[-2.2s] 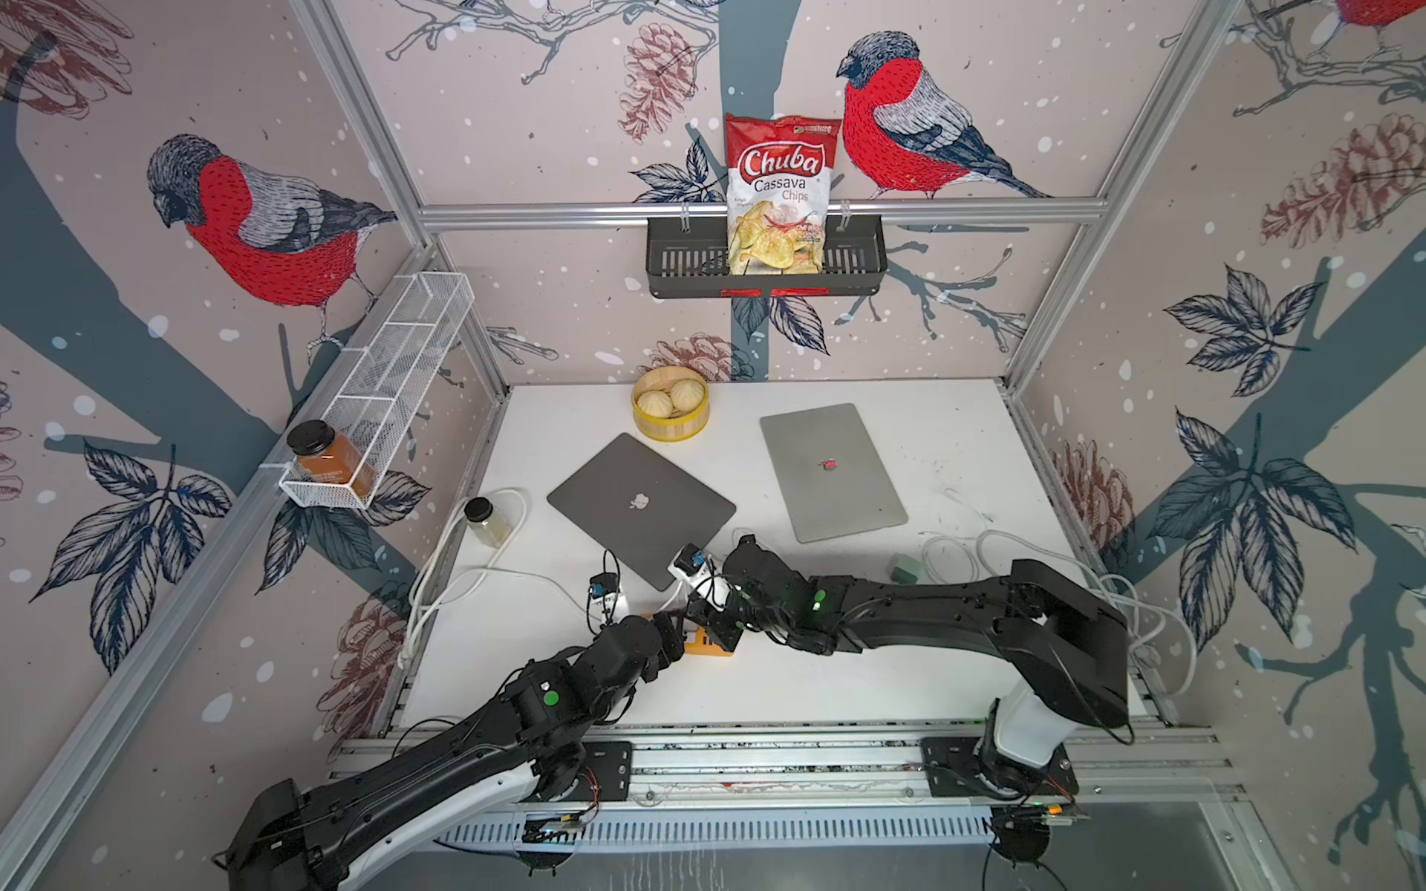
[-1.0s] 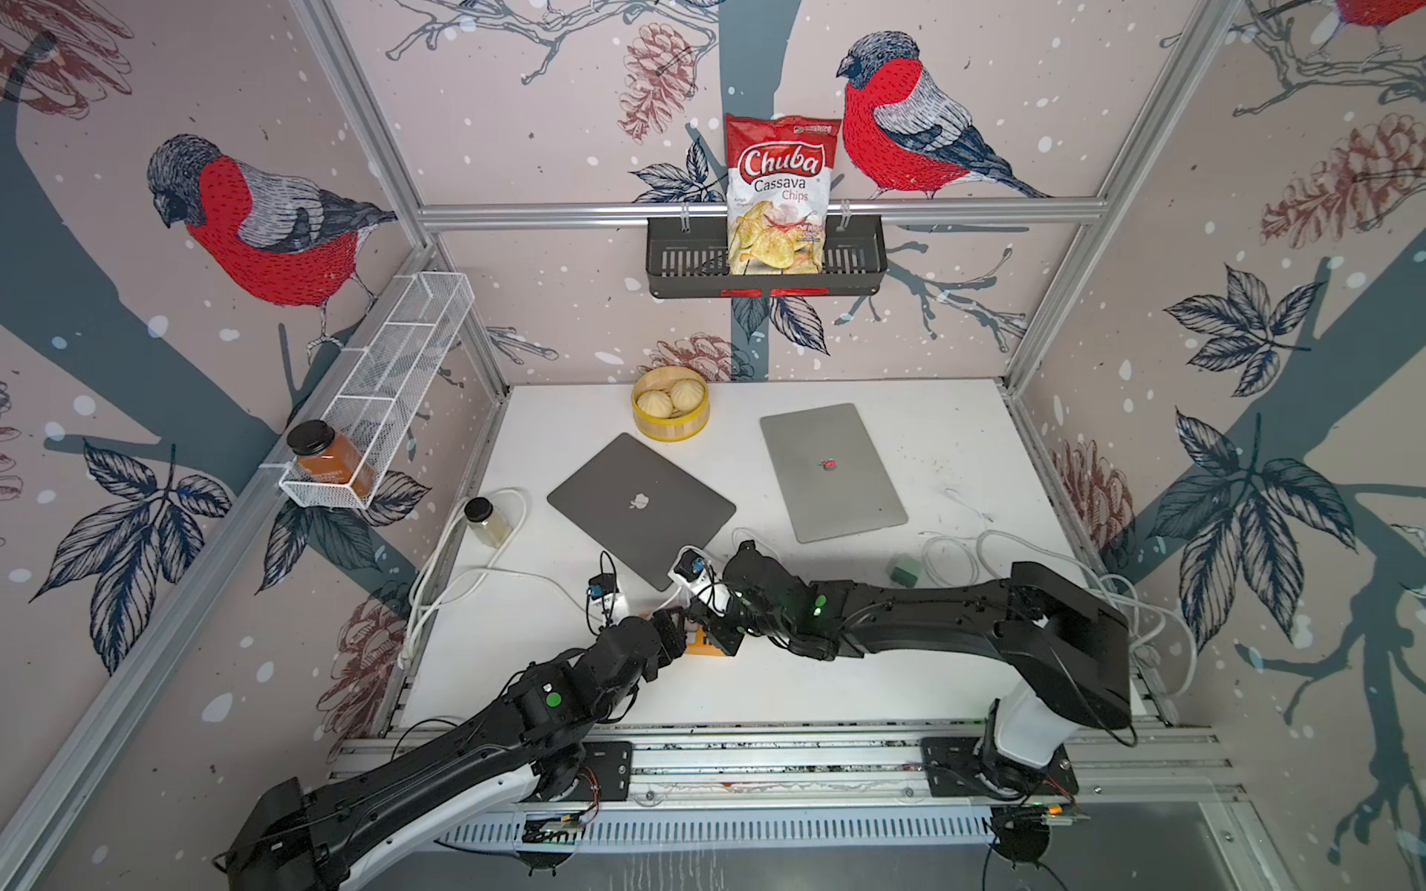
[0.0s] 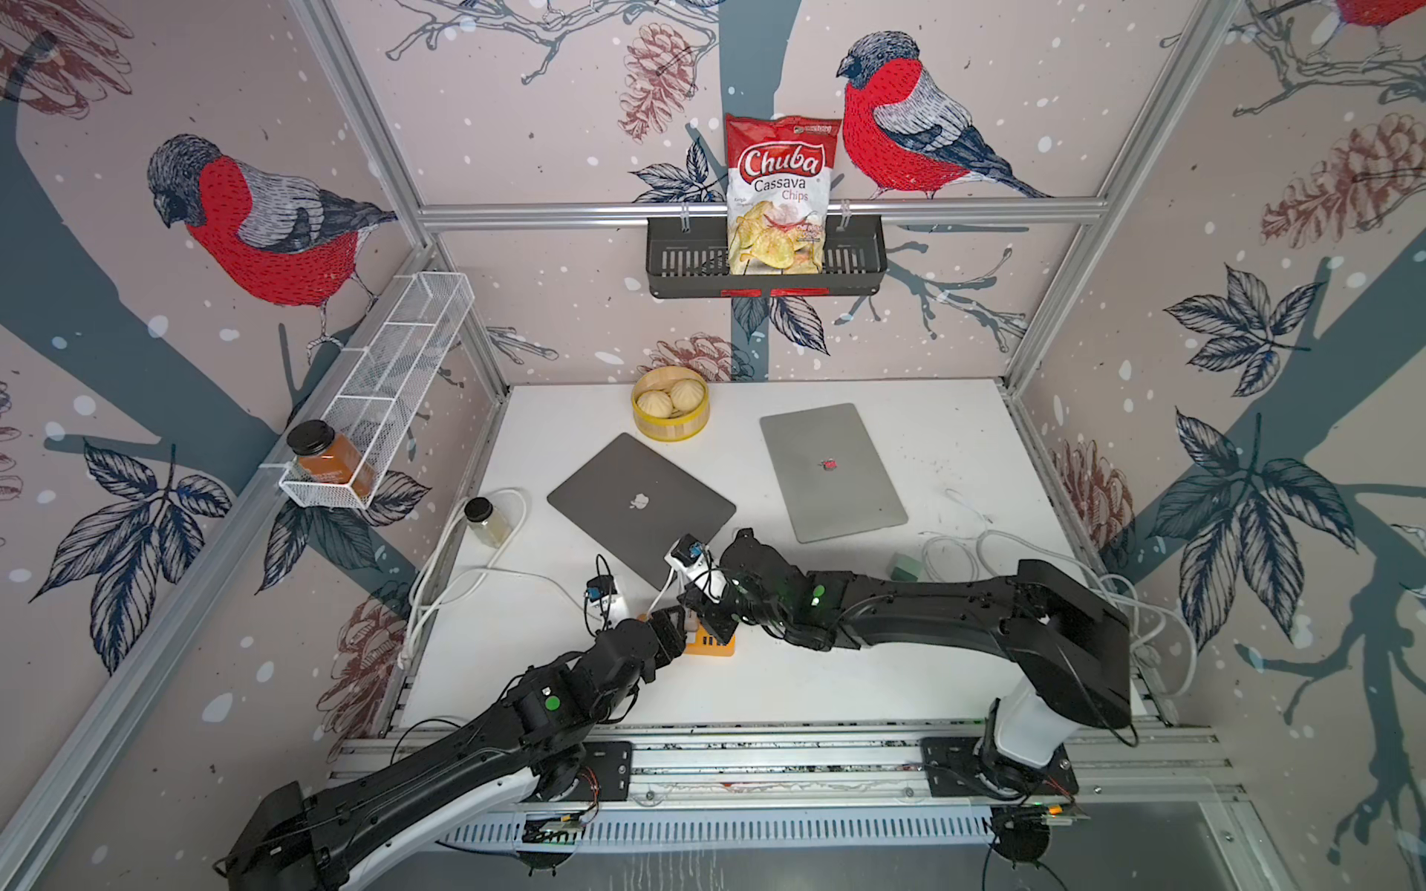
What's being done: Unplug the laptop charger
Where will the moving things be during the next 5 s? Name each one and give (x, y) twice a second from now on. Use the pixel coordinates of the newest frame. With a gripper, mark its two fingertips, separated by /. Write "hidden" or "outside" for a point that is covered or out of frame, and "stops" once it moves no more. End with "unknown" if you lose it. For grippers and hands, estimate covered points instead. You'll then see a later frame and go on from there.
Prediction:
white charger with cable: (677, 597) (709, 565) (733, 546) (717, 544) (717, 537) (717, 531) (717, 528) (720, 508) (715, 450) hidden (729, 454)
robot's left gripper: (645, 630)/(681, 615) (637, 631)/(681, 616) (638, 628)/(684, 615) (635, 620)/(683, 609) (642, 611)/(687, 605) (636, 612)/(679, 603) (634, 609)/(680, 599) (631, 607)/(677, 598) stops
robot's right gripper: (680, 598)/(684, 591) (707, 542)/(713, 537) (767, 519)/(775, 516) (744, 550)/(756, 545) (739, 559)/(768, 545) (724, 588)/(757, 568) (723, 577)/(738, 566) (723, 516)/(724, 515) (710, 440)/(711, 439) (732, 483)/(733, 482) (710, 472)/(711, 471)

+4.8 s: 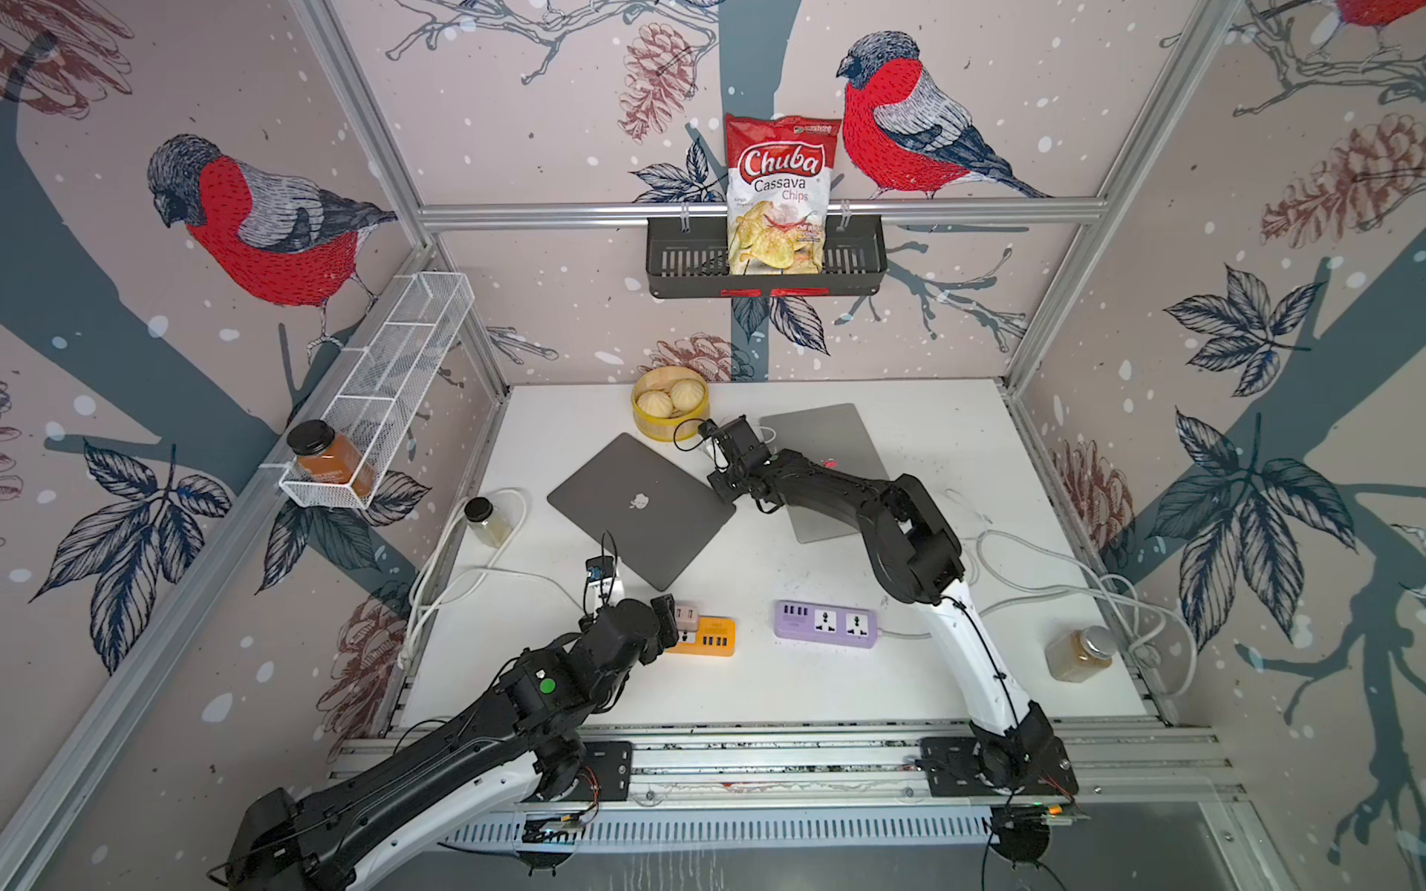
robot's left gripper: (622, 610)/(670, 599) (623, 607)/(672, 596) (645, 599)/(693, 596) (659, 606)/(703, 606) (665, 610)/(702, 610) (662, 610)/(700, 612) (665, 613)/(698, 614) (668, 612)/(694, 613) (668, 612)/(689, 613) (667, 607)/(688, 608) (661, 590)/(683, 590)
robot's right gripper: (720, 475)/(721, 474) (710, 483)/(728, 470) (736, 519)/(762, 505) (730, 625)/(756, 605) (722, 641)/(747, 620) (725, 639)/(749, 621) (723, 636)/(746, 619) stops

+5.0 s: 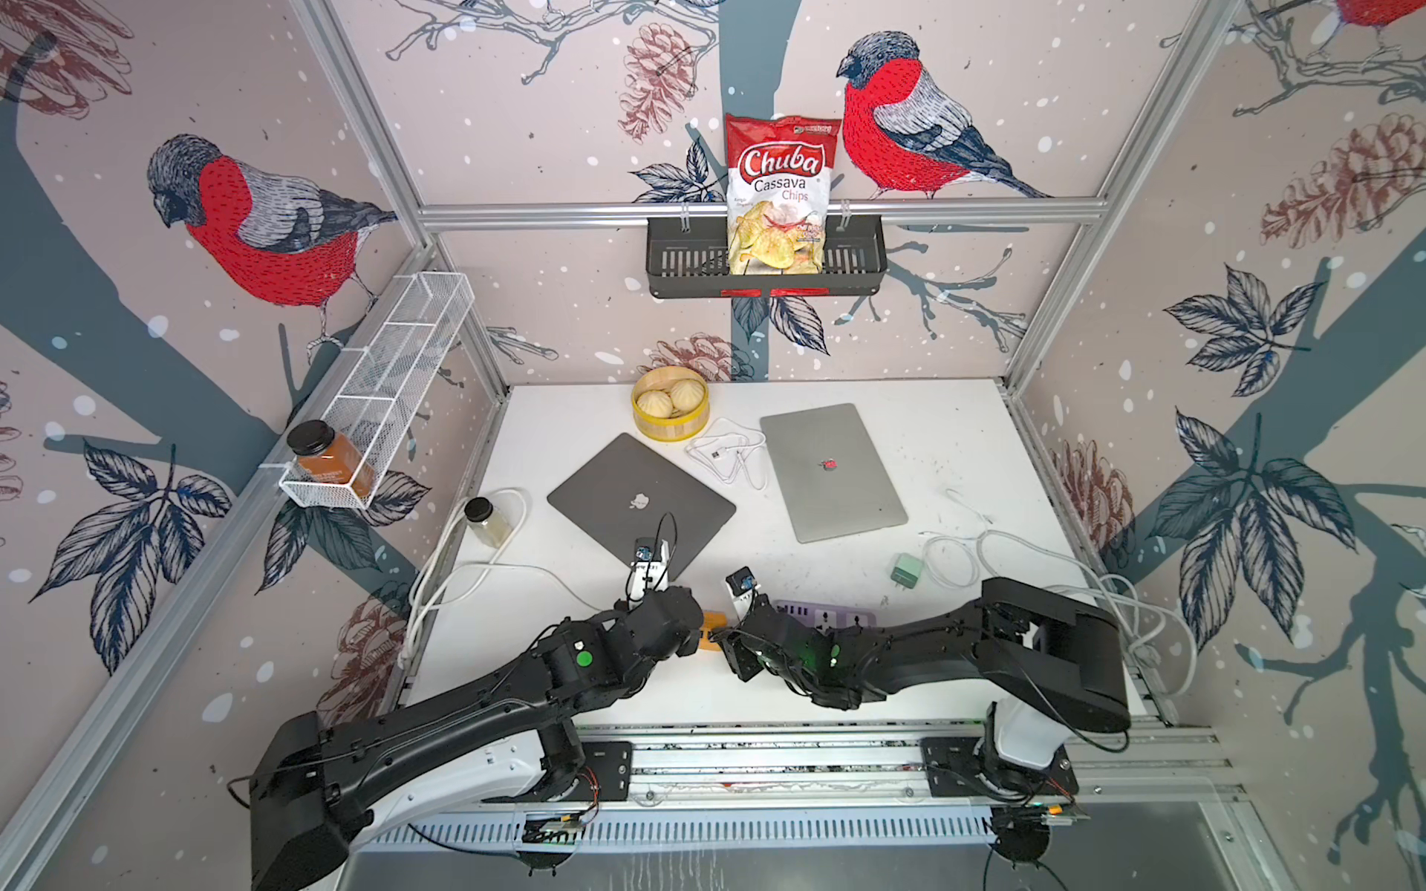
robot's left gripper: (664, 593)/(686, 593) (595, 542)/(616, 535) (663, 548)/(683, 546) (710, 542)/(729, 544) (731, 539)/(749, 544) (724, 529)/(758, 539) (691, 491)/(744, 504) (569, 528)/(628, 523) (538, 517)/(593, 506) (545, 506)/(599, 498) (545, 506)/(600, 498)
robot's right gripper: (714, 634)/(737, 618) (721, 620)/(756, 599) (767, 600)/(816, 580) (803, 590)/(853, 577) (815, 588)/(866, 578) (817, 590)/(868, 580) (819, 544)/(872, 537) (902, 489)/(954, 501) (962, 502)/(1019, 519) (935, 508)/(988, 515) (937, 495)/(991, 502)

